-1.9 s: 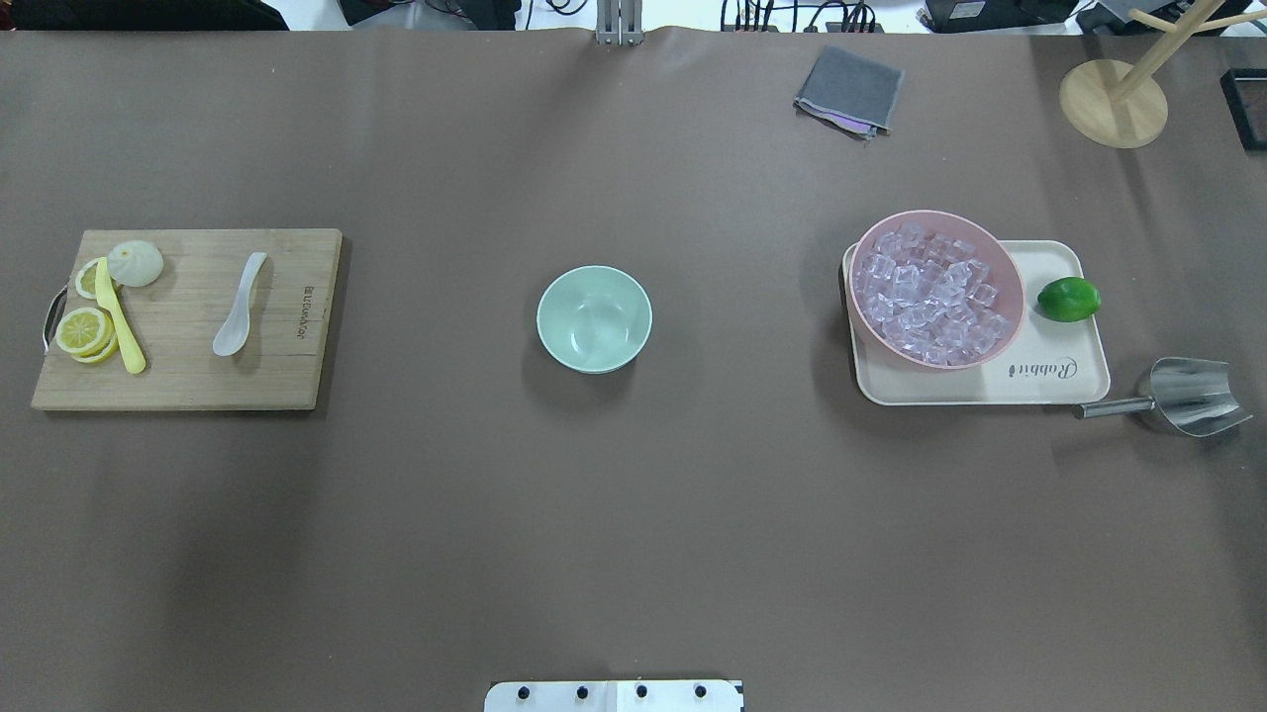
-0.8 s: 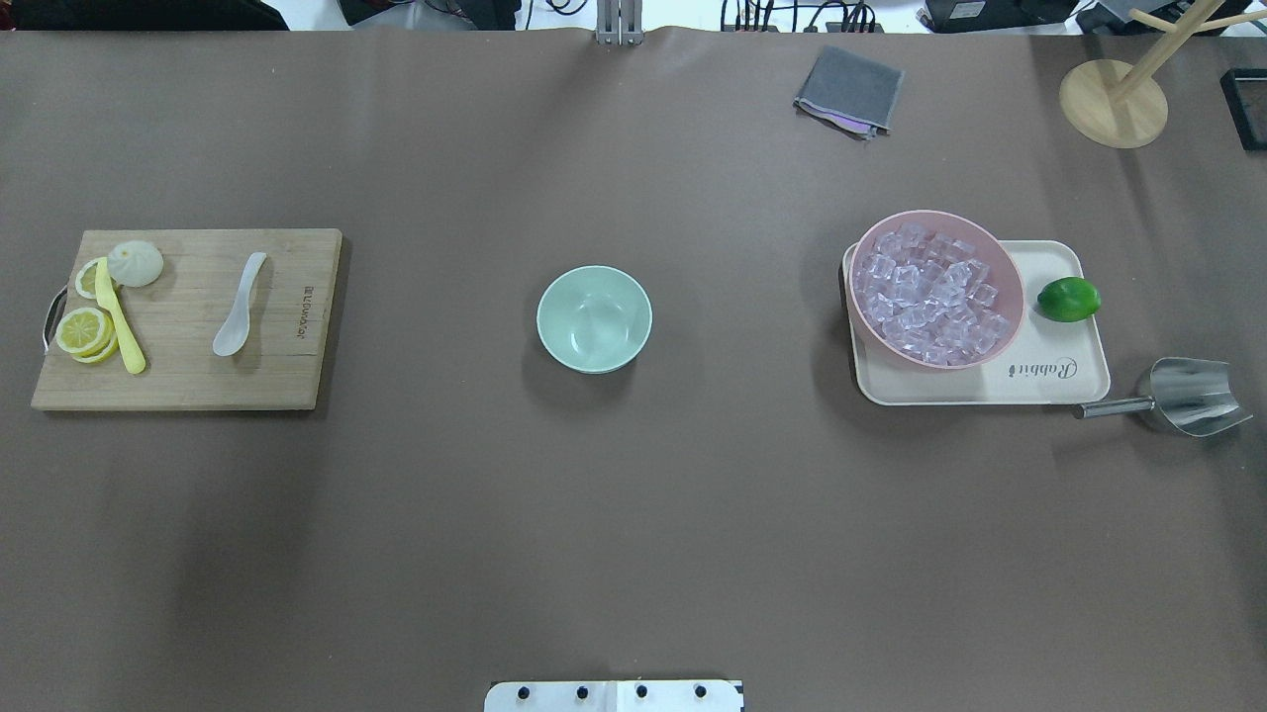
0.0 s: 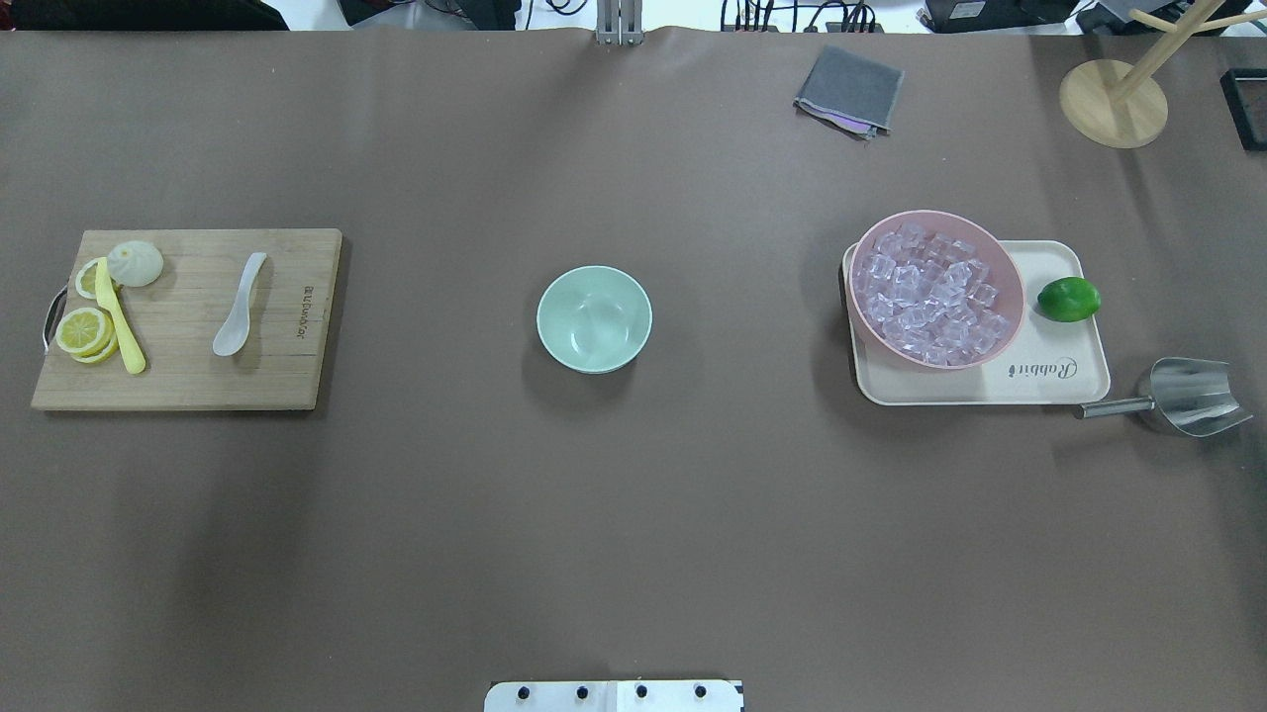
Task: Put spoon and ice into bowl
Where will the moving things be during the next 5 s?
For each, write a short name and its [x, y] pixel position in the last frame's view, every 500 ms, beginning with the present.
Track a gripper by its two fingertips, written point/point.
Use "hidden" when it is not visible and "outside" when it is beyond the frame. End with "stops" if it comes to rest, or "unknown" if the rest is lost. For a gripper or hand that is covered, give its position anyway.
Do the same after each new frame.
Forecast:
white ceramic spoon: [238, 309] [238, 309] [238, 309] [238, 309] [238, 309] [238, 309] [238, 309] [238, 309] [236, 310] [269, 297] [396, 265]
robot's left gripper: outside outside [15, 203]/[85, 207] [144, 210]/[209, 214] [199, 240]/[257, 247] [219, 271]/[271, 279] [223, 280]/[267, 287] [231, 286]/[264, 291] [240, 291]/[259, 294] [267, 276]/[279, 278] [409, 240]/[421, 240]
robot's right gripper: outside [1265, 255]/outside [1105, 209]/[1166, 212] [944, 208]/[1005, 220] [876, 220]/[939, 223] [891, 220]/[950, 206] [893, 218]/[956, 199] [880, 225]/[942, 206] [877, 228]/[940, 209] [877, 228]/[939, 209] [889, 233]/[948, 215]

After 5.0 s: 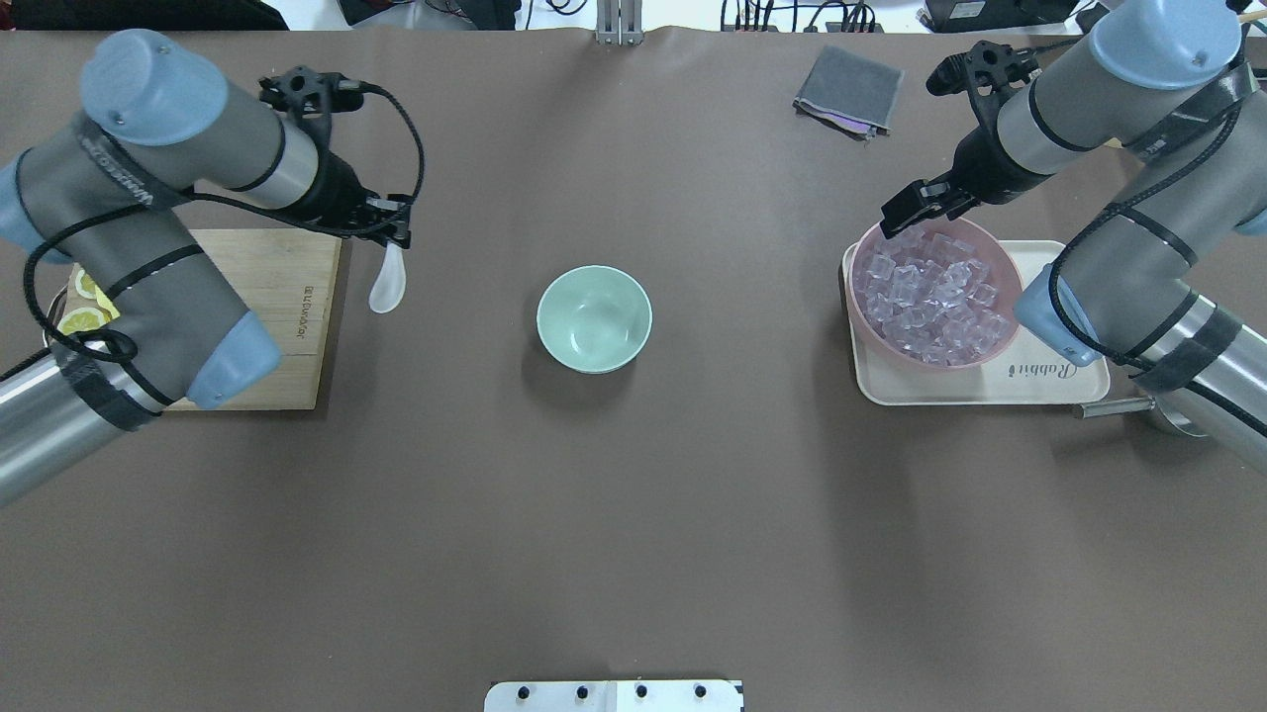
white ceramic spoon: [392, 265] [480, 273] [568, 281] [593, 284] [597, 297] stops
clear ice cube: [952, 309] [952, 309] [952, 309] [952, 309] [952, 309] [951, 308] [949, 307] [948, 303] [930, 275] [832, 249] [631, 263]
robot's left gripper: [400, 240]/[412, 240] [519, 237]/[532, 236] [565, 250]/[579, 250] [593, 262]/[606, 262] [586, 258]/[609, 258] [561, 255]/[627, 255] [557, 255]/[628, 255] [557, 254]/[628, 255] [553, 248]/[624, 248] [426, 241]/[497, 242] [247, 209]/[313, 219]
robot's right gripper: [888, 232]/[947, 215] [917, 253]/[971, 237] [930, 269]/[984, 255] [933, 281]/[986, 267] [934, 292]/[986, 277] [933, 306]/[976, 293] [937, 309]/[971, 299] [945, 310]/[962, 305] [952, 280]/[970, 276] [827, 258]/[847, 257] [639, 273]/[660, 275]

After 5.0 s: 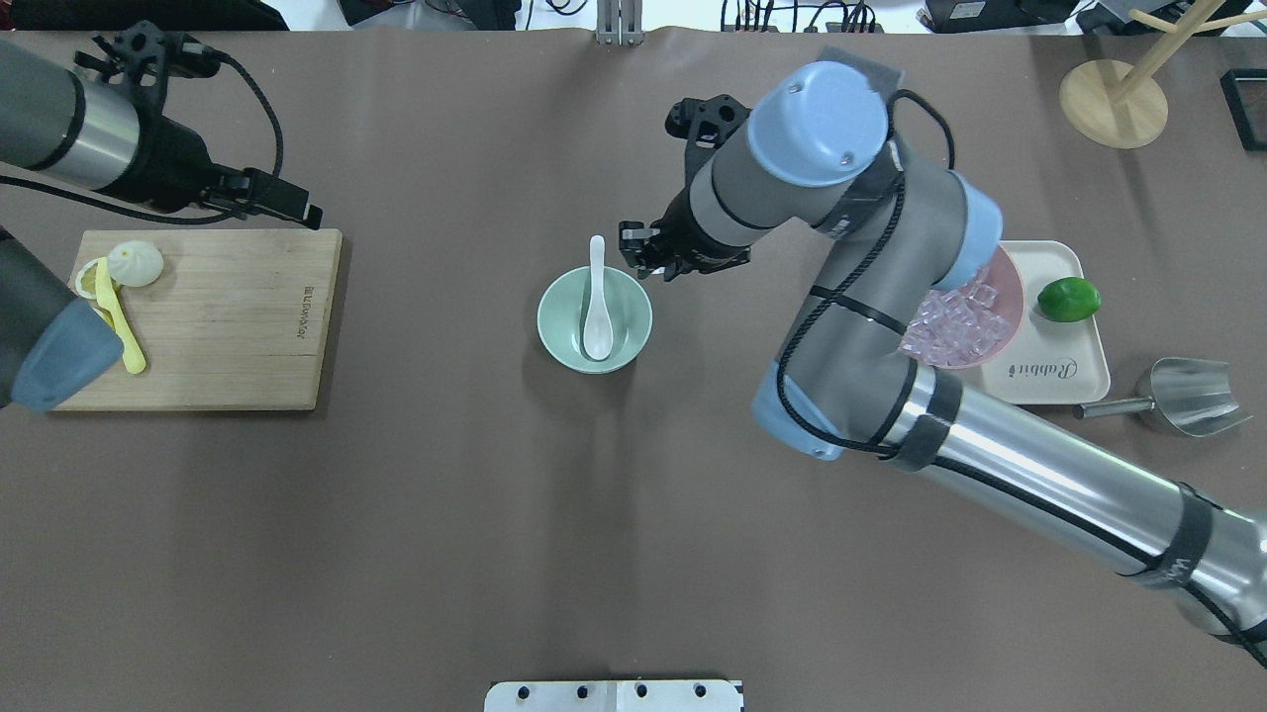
clear ice cube: [633, 259] [591, 331] [576, 341] stops
robot's left gripper: [252, 211]/[319, 220] [220, 197]/[286, 207] [199, 181]/[268, 191] [91, 175]/[165, 185] [0, 223]/[76, 237] outside/[48, 249] outside outside outside outside outside
robot's right gripper: [645, 272]/[667, 274] [581, 312]/[604, 314] [625, 278]/[697, 288] [903, 195]/[974, 196] [1195, 186]/[1265, 166] outside outside outside outside outside outside

